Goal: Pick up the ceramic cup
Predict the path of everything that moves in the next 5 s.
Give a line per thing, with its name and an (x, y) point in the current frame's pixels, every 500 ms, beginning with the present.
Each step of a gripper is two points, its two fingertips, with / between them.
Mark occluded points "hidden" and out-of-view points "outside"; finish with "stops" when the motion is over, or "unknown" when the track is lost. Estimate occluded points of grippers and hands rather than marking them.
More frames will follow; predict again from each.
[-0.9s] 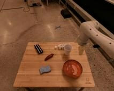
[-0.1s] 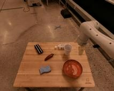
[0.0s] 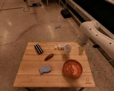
robot's right gripper: (78, 54)/(74, 43) (78, 54)/(74, 43) (75, 55)/(71, 44) (73, 56)/(68, 47) (72, 57)/(67, 47) (72, 57)/(67, 47) (72, 57)/(67, 48) (72, 57)/(67, 47) stops

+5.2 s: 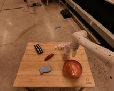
robot's right gripper: (72, 56)/(67, 46) (71, 56)/(66, 46) (71, 54)/(67, 48) (69, 52)/(67, 48) (67, 50)/(67, 49) (68, 48)/(66, 45) (70, 52)/(65, 43) (71, 56)/(65, 46) (71, 56)/(66, 47) (71, 57)/(66, 48) (69, 56)/(66, 51)

